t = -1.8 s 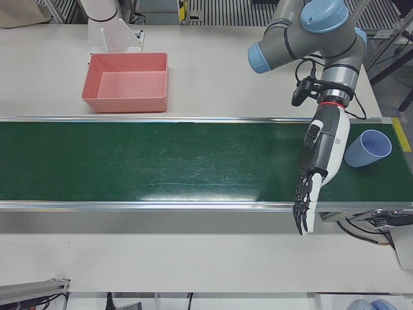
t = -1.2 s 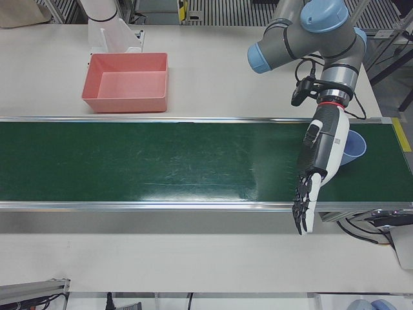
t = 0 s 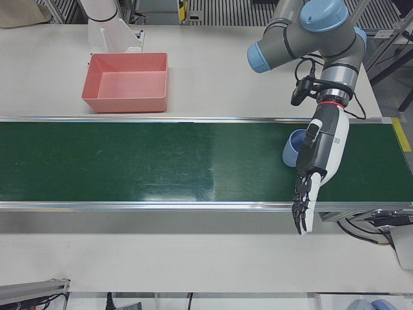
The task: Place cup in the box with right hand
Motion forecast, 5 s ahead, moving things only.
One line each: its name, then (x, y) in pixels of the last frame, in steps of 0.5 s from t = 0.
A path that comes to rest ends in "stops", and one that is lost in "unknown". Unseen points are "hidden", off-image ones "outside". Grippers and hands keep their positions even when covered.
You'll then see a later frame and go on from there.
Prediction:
blue plastic cup: (299, 148) (282, 147) (263, 147) (244, 147) (224, 147) (204, 147) (183, 147) (164, 147) (145, 147) (126, 147) (107, 146)

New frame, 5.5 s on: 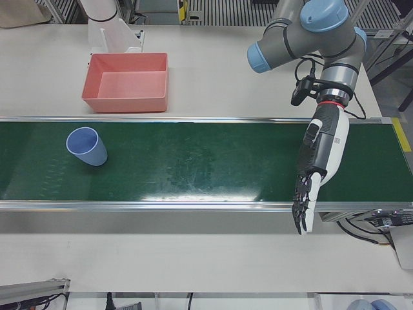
blue plastic cup: (86, 146) (67, 146) (49, 146) (32, 146) (15, 146) hidden hidden hidden hidden hidden hidden

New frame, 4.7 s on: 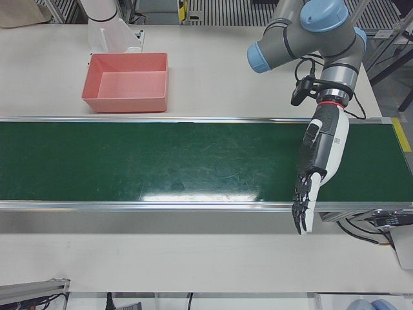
blue plastic cup: hidden hidden hidden hidden hidden hidden hidden hidden (69, 36) (84, 51) (106, 73)

